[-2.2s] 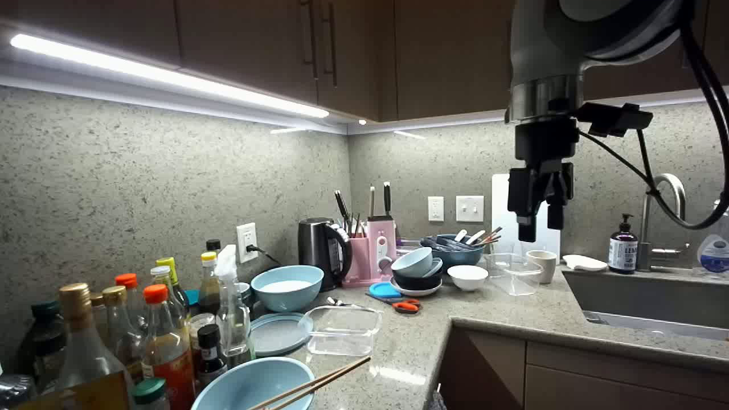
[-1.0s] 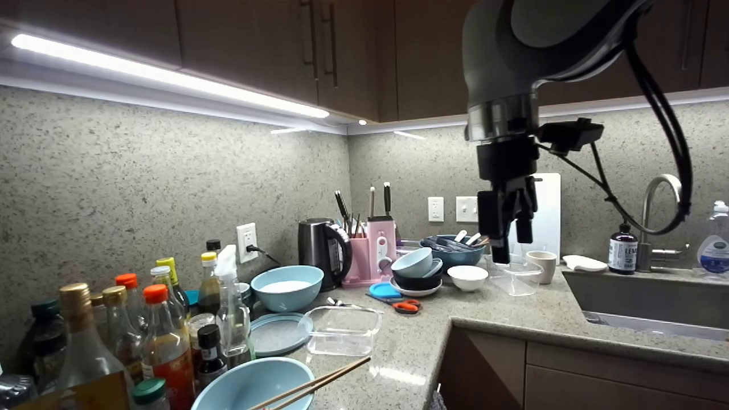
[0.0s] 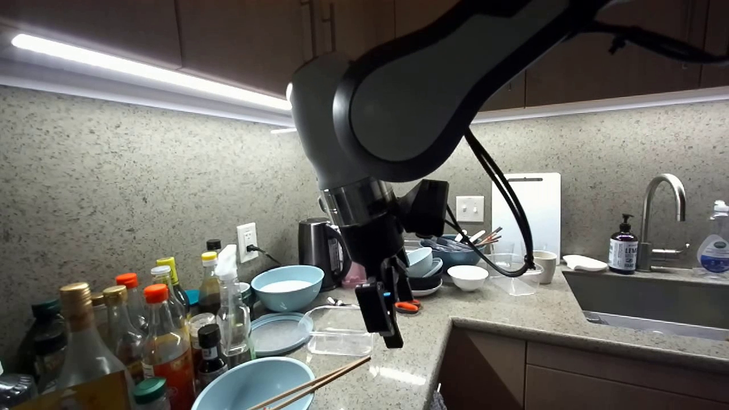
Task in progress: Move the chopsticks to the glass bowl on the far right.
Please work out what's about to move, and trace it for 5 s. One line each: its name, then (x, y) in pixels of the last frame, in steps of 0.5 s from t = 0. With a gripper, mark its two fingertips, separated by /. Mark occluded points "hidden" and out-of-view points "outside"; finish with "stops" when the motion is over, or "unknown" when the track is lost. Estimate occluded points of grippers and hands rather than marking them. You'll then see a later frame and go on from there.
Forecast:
wooden chopsticks: (306, 388) (306, 388) (306, 388) (306, 388) (306, 388) (301, 383) (303, 364) (347, 331) (418, 289) (432, 282) (454, 264)
gripper: (407, 301)/(396, 343) (381, 312)/(375, 354) (358, 339)/(363, 379) (340, 349)/(350, 385) (345, 368)/(351, 392) (341, 369)/(343, 375) (336, 353)/(338, 357) (387, 298)/(388, 302) (459, 274)/(459, 279) (474, 279)/(473, 284) (485, 256)/(485, 260)

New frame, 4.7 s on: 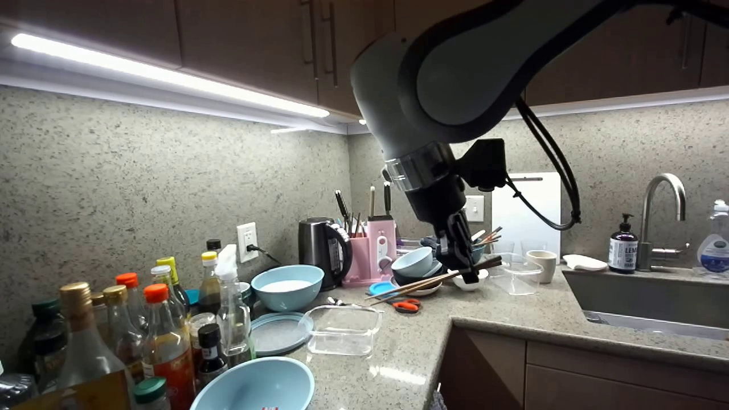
wooden chopsticks: (434, 281) (465, 258) (507, 262) (525, 247) (543, 234) (554, 232) (554, 230) (538, 232) (531, 233) (528, 247) (524, 255)
gripper: (473, 275)/(472, 280) (500, 250)/(499, 254) (539, 263)/(537, 266) (543, 260)/(541, 263) (575, 238)/(572, 240) (588, 235)/(583, 236) (579, 236)/(575, 237) (556, 236)/(553, 237) (550, 237)/(547, 238) (546, 252)/(543, 253) (543, 259)/(540, 260)

